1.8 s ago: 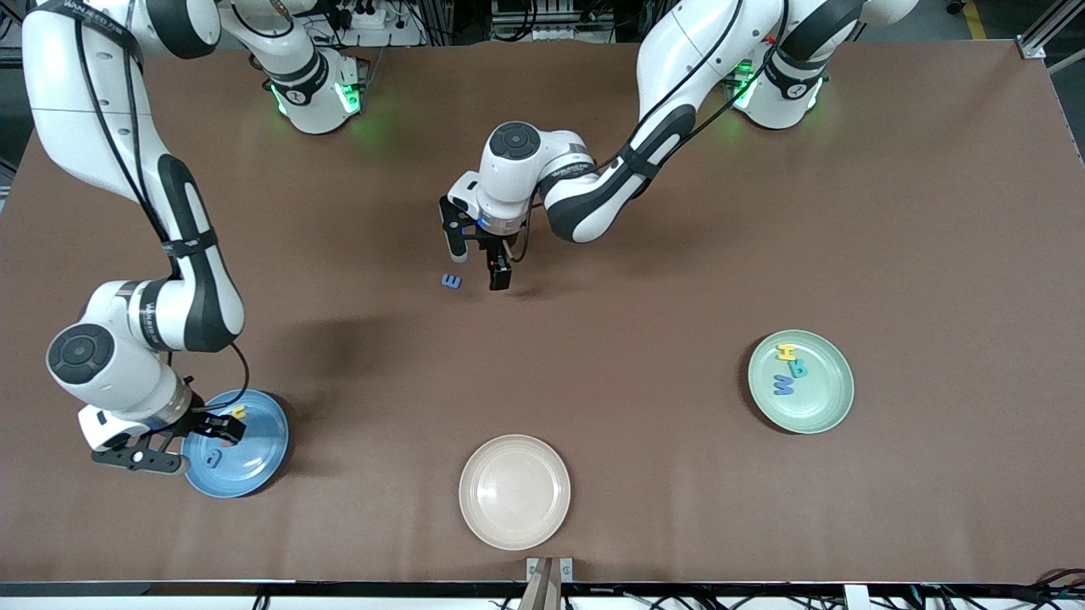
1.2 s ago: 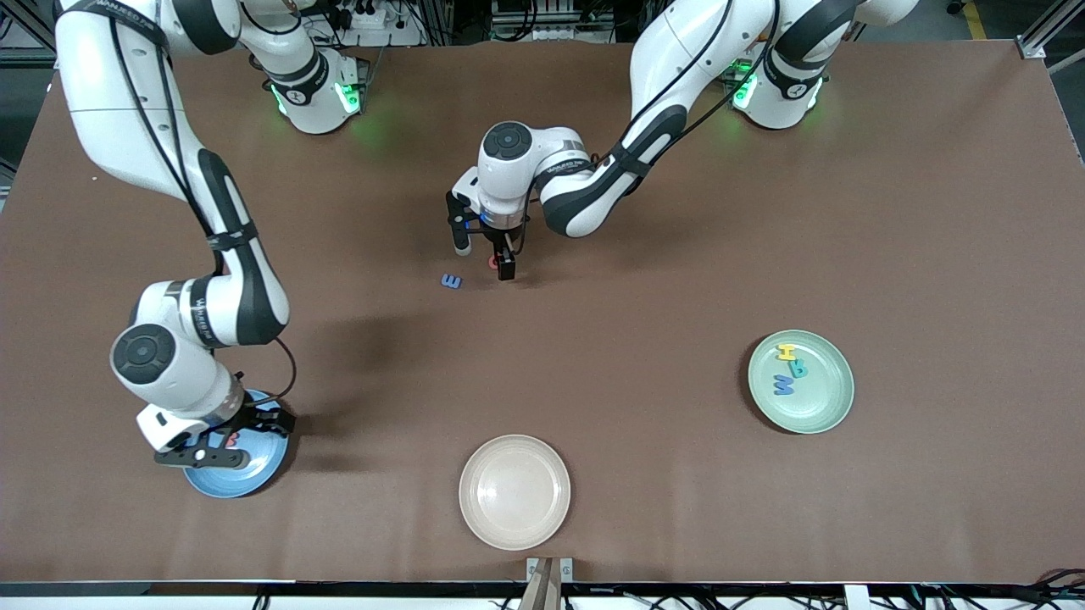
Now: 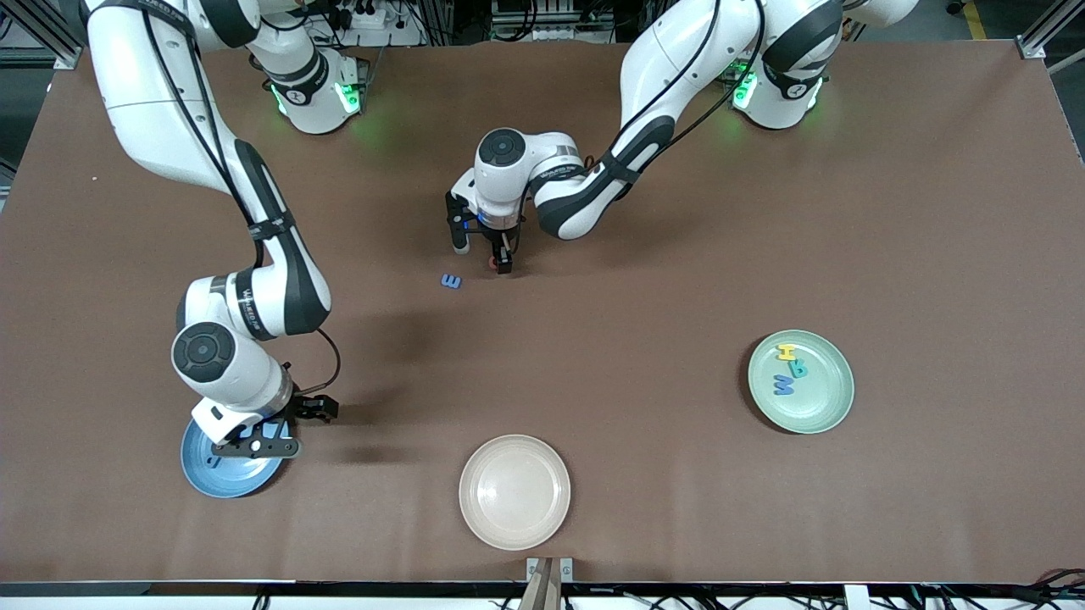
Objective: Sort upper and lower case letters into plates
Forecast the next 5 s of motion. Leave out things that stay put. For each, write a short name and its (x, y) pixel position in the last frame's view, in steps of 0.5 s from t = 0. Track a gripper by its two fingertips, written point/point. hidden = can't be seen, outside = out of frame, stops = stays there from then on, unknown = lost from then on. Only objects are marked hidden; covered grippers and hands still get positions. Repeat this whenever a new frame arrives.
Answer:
red round letter: (497, 263) (497, 263) (497, 263) hidden hidden (812, 376) (822, 376) stops
robot's left gripper: (493, 242)/(499, 269) (492, 249)/(495, 265) (504, 264)/(510, 278) (634, 312)/(649, 325) (748, 350)/(766, 359) (819, 360)/(838, 365) (836, 369)/(892, 382) (891, 329)/(966, 343) (916, 264)/(992, 274) (941, 247)/(1019, 255) (948, 242)/(1027, 250)
robot's right gripper: (276, 418)/(326, 418) (281, 413)/(330, 415) (293, 409)/(342, 414) (365, 381)/(413, 379) (428, 337)/(468, 318) (465, 294)/(493, 263) (417, 304)/(437, 268) (433, 303)/(450, 266) stops

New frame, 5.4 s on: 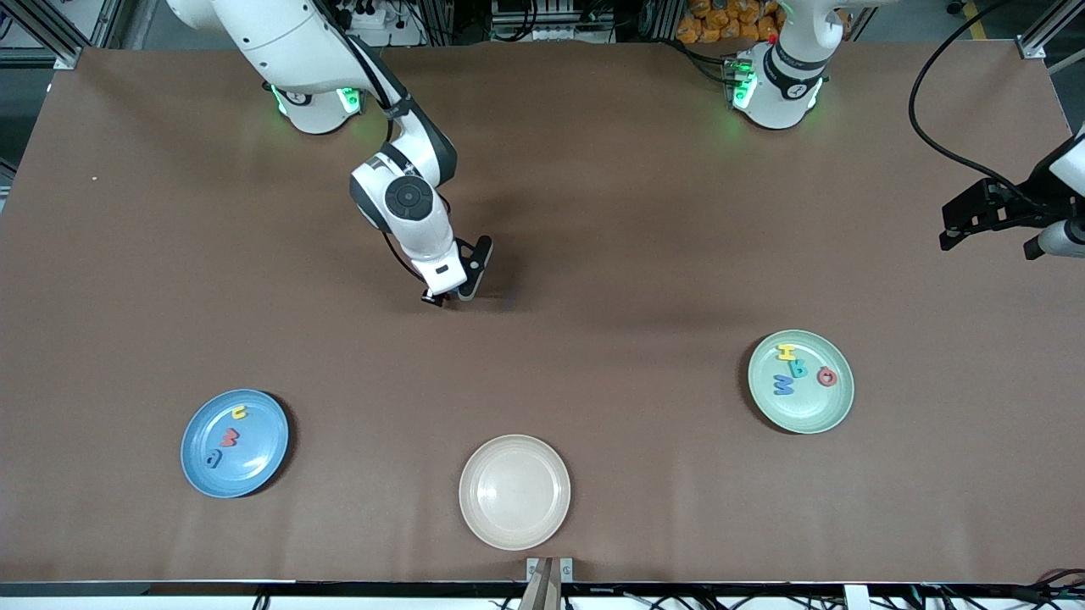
robot's left gripper: (945, 245)/(1023, 253) (949, 246)/(1027, 253) (952, 245)/(1031, 252) (952, 242)/(1030, 248) (972, 236)/(1050, 238) (976, 233)/(1053, 234) (951, 236)/(1027, 239) (938, 238)/(1013, 244) (938, 238)/(1013, 243) (939, 255)/(1011, 258) (925, 289)/(990, 291)
robot's right gripper: (445, 298)/(453, 278) (441, 301)/(446, 291) (380, 349)/(389, 338) (262, 389)/(275, 381) (206, 423)/(221, 416) (187, 448)/(226, 434) (172, 430)/(225, 413) (155, 387)/(208, 373) (145, 342)/(199, 331) (137, 308)/(194, 304) (98, 269)/(162, 267)

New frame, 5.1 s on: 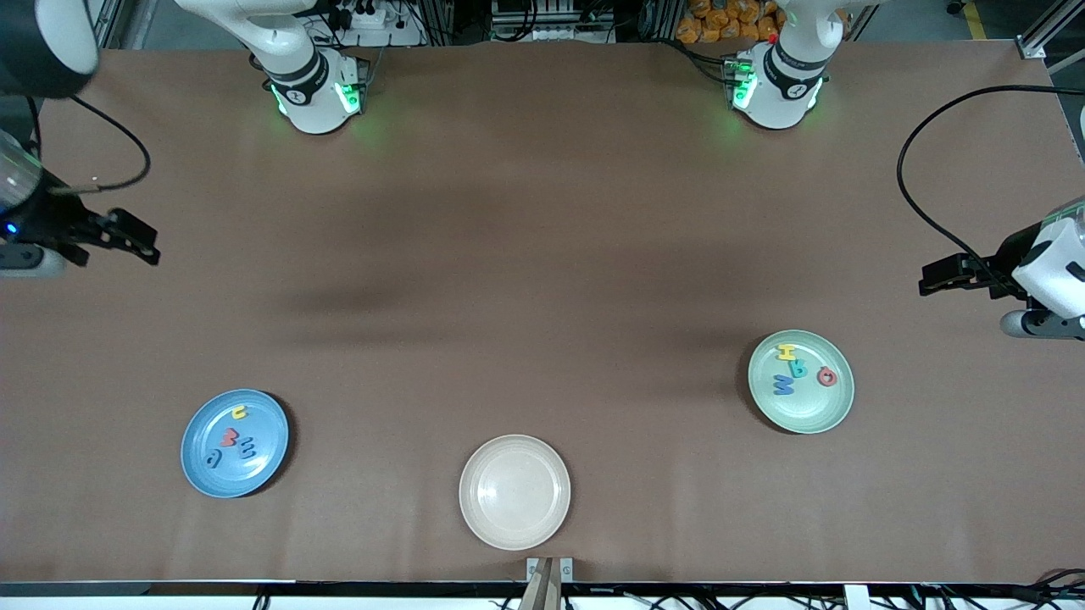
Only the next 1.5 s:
robot's left gripper: (924, 290)/(989, 292) (940, 268)/(1011, 271) (959, 242)/(1035, 245) (959, 242)/(1035, 245)
robot's right gripper: (91, 261)/(156, 260) (58, 224)/(128, 225) (58, 217)/(126, 219) (59, 215)/(128, 217)

